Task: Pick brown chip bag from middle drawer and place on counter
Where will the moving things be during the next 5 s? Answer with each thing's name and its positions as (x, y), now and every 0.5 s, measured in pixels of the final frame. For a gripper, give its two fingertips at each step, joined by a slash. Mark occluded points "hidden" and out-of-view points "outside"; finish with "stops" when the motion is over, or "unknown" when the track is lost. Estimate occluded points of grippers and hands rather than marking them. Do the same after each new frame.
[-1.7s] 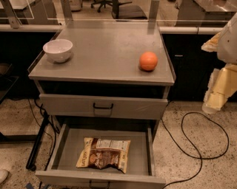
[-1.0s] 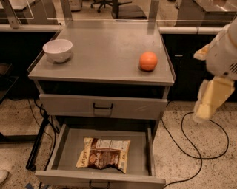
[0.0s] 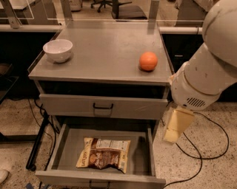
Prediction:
robot gripper: (168, 142)/(170, 80) (154, 154)/(157, 92) (141, 161)/(146, 102) (128, 164)/(136, 110) (121, 166)/(129, 116) (115, 168)/(124, 120) (109, 169)/(119, 124) (107, 170)/(117, 126) (101, 173)/(111, 131) (97, 175)/(108, 134) (94, 178)/(104, 138)

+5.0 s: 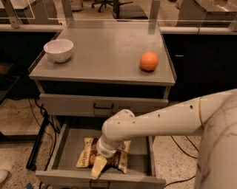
robot gripper: (94, 178)/(104, 138) (79, 185)/(92, 145) (76, 183)/(89, 144) (77, 176)/(90, 139) (79, 169)/(92, 134) (83, 166)/(96, 134) (86, 163)/(98, 133) (89, 163)/(100, 134) (93, 166)/(103, 137) (96, 166)/(105, 140) (99, 162)/(105, 144)

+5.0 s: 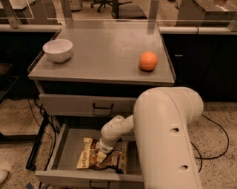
brown chip bag: (104, 155) (104, 154) (104, 154) (105, 153) (107, 152) (109, 151) (110, 150) (111, 148) (112, 145) (113, 143) (114, 141)
robot gripper: (99, 162)/(105, 144) (100, 160)/(105, 147) (101, 158)/(104, 149) (102, 156)/(104, 150) (104, 155)/(106, 149) (106, 153)/(108, 147) (106, 152)/(108, 146) (107, 150)/(109, 144) (108, 147)/(110, 141) (109, 144)/(111, 138) (109, 142)/(111, 136)

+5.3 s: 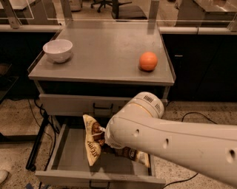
brown chip bag: (115, 141) (112, 137) (108, 132) (105, 127) (103, 116) (101, 104) (100, 100) (97, 90) (98, 82) (98, 70) (96, 57)
robot gripper: (110, 141)/(112, 135) (107, 138)/(109, 131) (102, 132)/(105, 125) (99, 127)/(101, 120) (98, 116)/(100, 109) (96, 104)/(98, 97) (95, 101)/(97, 94) (93, 90)/(95, 83) (94, 82)/(96, 75) (93, 69)/(96, 63) (91, 57)/(94, 50)

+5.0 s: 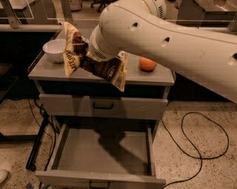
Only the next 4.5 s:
brown chip bag: (96, 57) (96, 56) (96, 54) (96, 52) (99, 53) (99, 56) (98, 59) stops
robot gripper: (91, 57)/(94, 50) (91, 57)/(94, 50) (91, 54)/(94, 48) (92, 52)/(95, 46) (94, 53)/(97, 47) (94, 56)/(97, 50) (93, 62)/(96, 55) (93, 62)/(96, 55) (93, 63)/(96, 55) (88, 74)/(99, 46)

